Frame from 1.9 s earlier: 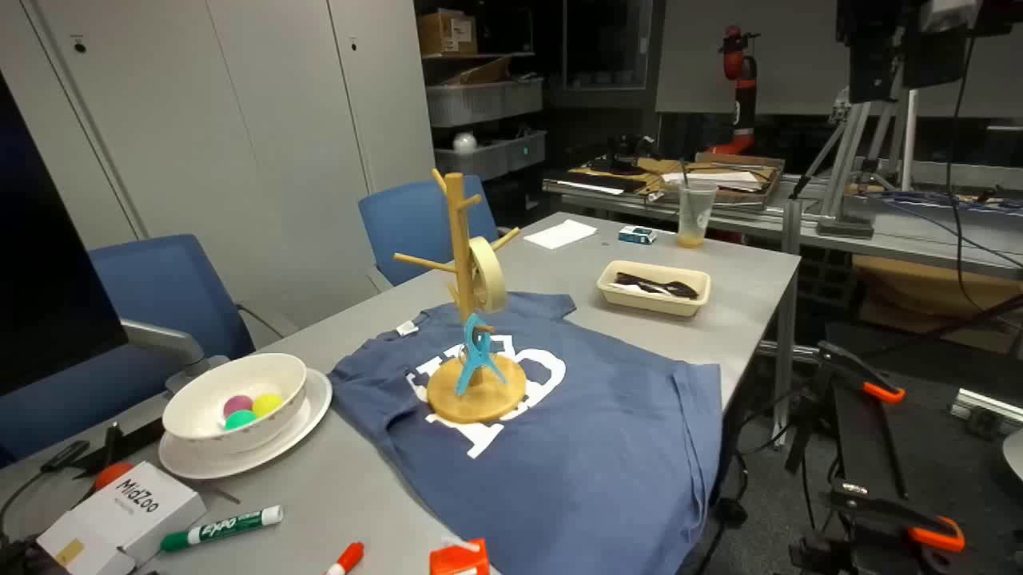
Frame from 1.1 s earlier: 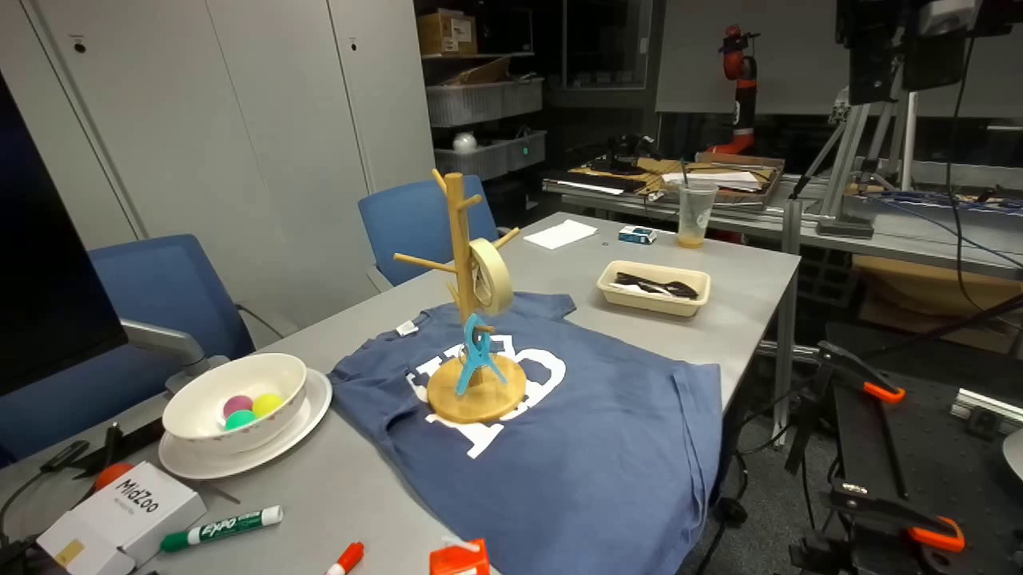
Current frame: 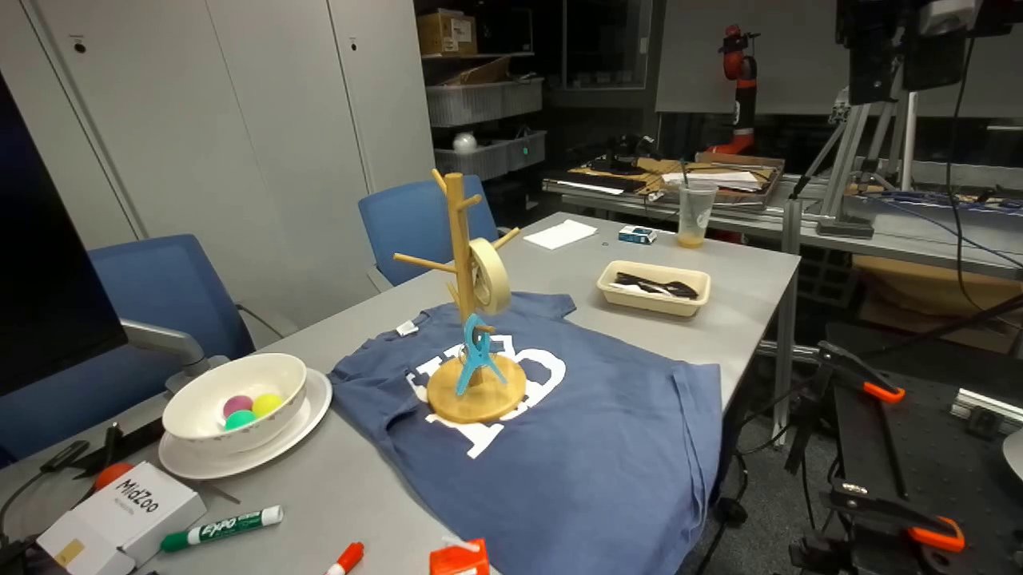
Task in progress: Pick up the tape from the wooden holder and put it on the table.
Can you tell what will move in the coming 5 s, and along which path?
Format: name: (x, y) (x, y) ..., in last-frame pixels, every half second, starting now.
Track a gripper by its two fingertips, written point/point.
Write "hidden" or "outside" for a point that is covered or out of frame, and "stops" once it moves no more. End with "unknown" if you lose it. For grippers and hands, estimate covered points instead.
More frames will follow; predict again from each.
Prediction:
gripper: (866, 99)/(919, 88) (866, 99)/(918, 89) (805, 126)/(829, 126) (715, 170)/(709, 189) (647, 183)/(621, 212) (640, 193)/(611, 226) (635, 210)/(606, 243) (590, 242)/(556, 269) (554, 248)/(517, 274) (538, 257)/(496, 281) (525, 266)/(481, 291)

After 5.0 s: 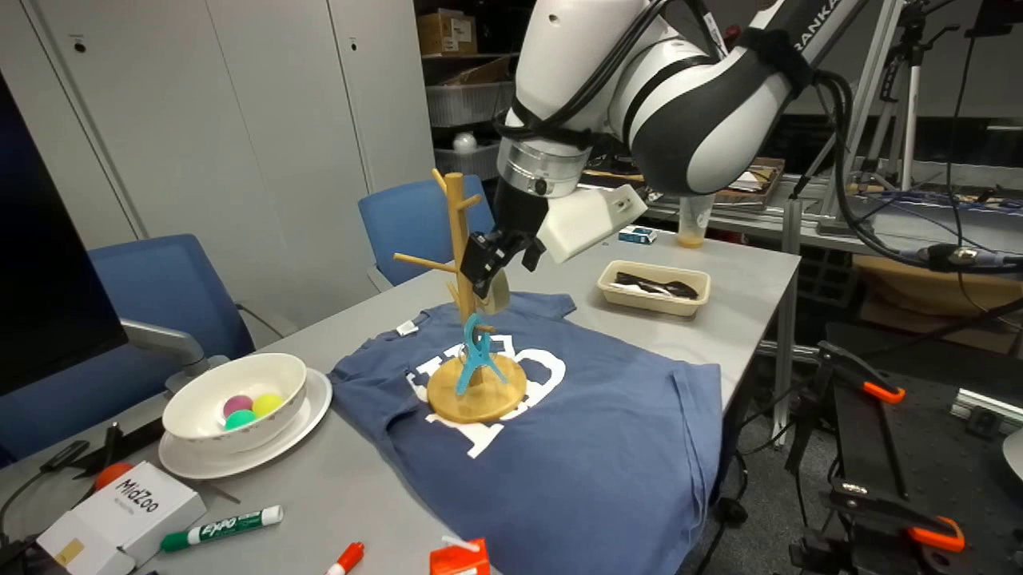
roll of masking tape: (488, 276) (488, 275) (489, 273) (496, 260) (527, 240) (564, 237) (596, 267) (611, 304) (612, 321) (608, 337) (599, 364)
gripper: (525, 266)/(481, 291) (508, 282)/(487, 294) (504, 284)/(490, 292) (515, 271)/(501, 280) (545, 249)/(531, 257) (587, 244)/(573, 252) (616, 274)/(602, 283) (633, 312)/(621, 323) (632, 327)/(621, 338) (626, 329)/(613, 342) (628, 318)/(596, 347)

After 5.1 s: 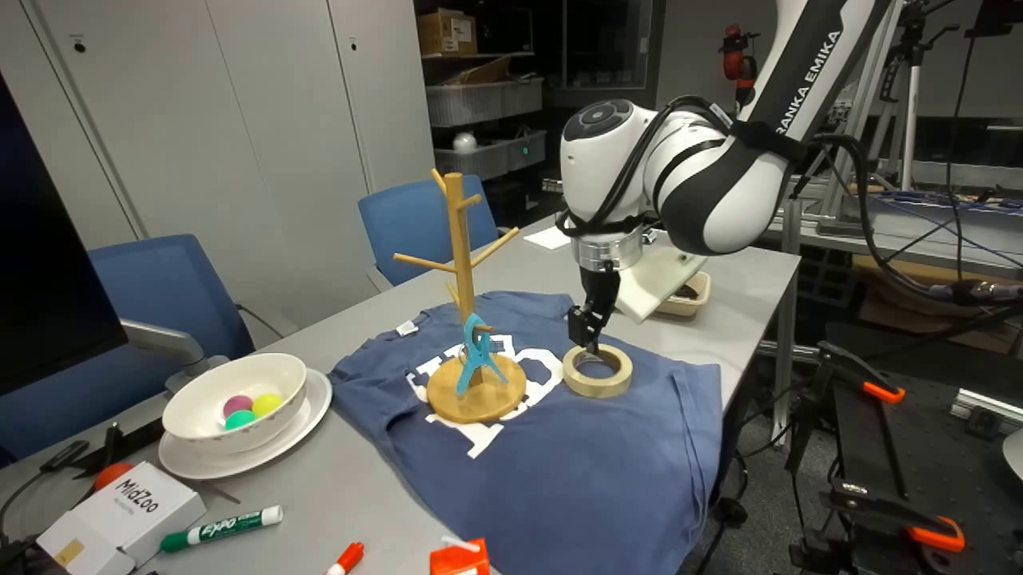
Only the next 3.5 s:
gripper: (629, 315)/(593, 348) (618, 310)/(582, 344) (599, 293)/(561, 329) (596, 279)/(557, 317) (609, 260)/(570, 301) (622, 250)/(584, 293) stops

